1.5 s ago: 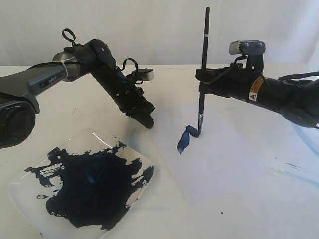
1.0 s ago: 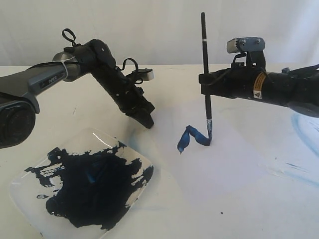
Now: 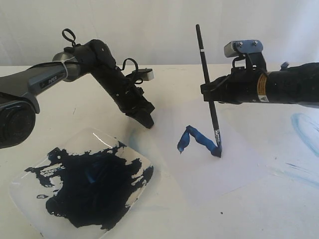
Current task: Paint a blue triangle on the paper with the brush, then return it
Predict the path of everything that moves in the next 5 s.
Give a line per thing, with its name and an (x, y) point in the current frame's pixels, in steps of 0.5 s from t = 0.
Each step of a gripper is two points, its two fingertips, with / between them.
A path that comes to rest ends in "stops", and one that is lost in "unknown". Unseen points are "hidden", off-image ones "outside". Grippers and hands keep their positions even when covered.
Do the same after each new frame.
black paintbrush: (209, 91) (207, 82) (206, 73) (204, 65) (239, 58) (215, 66) (210, 74) (205, 83) (205, 83) (205, 87) (207, 87)
robot's right gripper: (204, 89)/(208, 88) (203, 81)/(207, 80) (215, 54)/(220, 54) (198, 68)/(204, 69) (233, 58)/(241, 59) (212, 66)/(219, 68) (203, 76)/(209, 78) (202, 82)/(208, 84) (202, 83)/(208, 85) (202, 85)/(209, 87) (204, 86)/(210, 88)

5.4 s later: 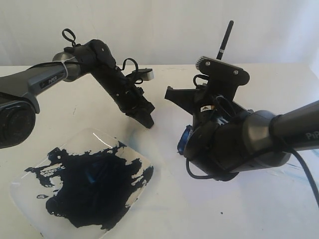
black paintbrush: (207, 88) (212, 88) (216, 88) (222, 89) (228, 88) (232, 88) (228, 88) (229, 75) (230, 69) (230, 77) (230, 83)
robot's right gripper: (205, 88)/(211, 90) (209, 90)/(216, 91) (216, 90)/(223, 91) (224, 91)/(231, 93) (231, 90)/(238, 92) (237, 90)/(244, 91) (230, 89)/(237, 91) (221, 89)/(227, 90) (231, 70)/(237, 72) (230, 78)/(237, 80) (230, 81)/(237, 83)

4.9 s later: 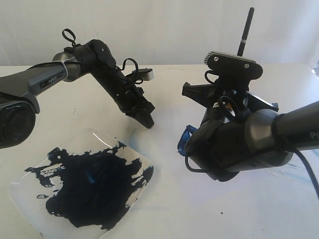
black paintbrush: (230, 83) (231, 84) (233, 86) (235, 88) (232, 86) (231, 78) (245, 55) (255, 42) (260, 34) (260, 32) (222, 38)
robot's left gripper: (149, 124)/(150, 124) (149, 124)/(150, 124) (149, 124)/(150, 124) (149, 124)/(150, 124) (149, 123)/(150, 124) (149, 123)/(150, 124) (149, 119)/(150, 119) (148, 84)/(149, 84) (103, 29)/(104, 29) (51, 37)/(52, 38) outside
robot's right gripper: (230, 81)/(237, 82) (231, 84)/(238, 85) (233, 86)/(240, 87) (237, 90)/(244, 91) (229, 89)/(235, 90) (229, 78)/(236, 79) (240, 58)/(248, 59) (240, 37)/(249, 36) (263, 3)/(272, 3) (254, 10)/(261, 11) (217, 11)/(223, 14)

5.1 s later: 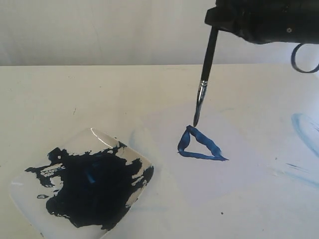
black paintbrush: (213, 39) (161, 85) (133, 99) (117, 124) (114, 132) (116, 135) (118, 144) (118, 146) (118, 146) stops
robot's right gripper: (206, 20)/(211, 23) (150, 78)/(155, 80) (127, 84)/(131, 87) (115, 118)/(120, 121) (110, 124)/(115, 128) (116, 123)/(121, 127) (119, 139)/(123, 142) (120, 138)/(124, 142) (120, 139)/(125, 143) (120, 140)/(124, 143) (118, 141)/(123, 145)

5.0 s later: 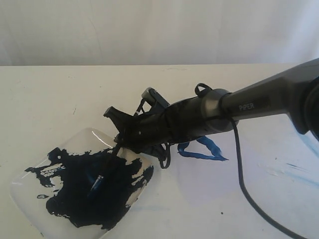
black paintbrush: (117, 148) (110, 150) stops
robot's right gripper: (118, 141)/(123, 145) (115, 140)/(124, 147) (114, 126)/(123, 133) (123, 94)/(123, 94) (195, 64)/(195, 64) (289, 44)/(289, 44) (297, 44)/(297, 44) stops

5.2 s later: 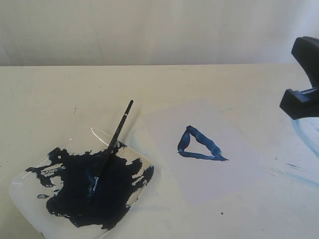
robot's right gripper: (297, 44)/(297, 44) (297, 44)/(297, 44) outside outside outside outside outside outside stops

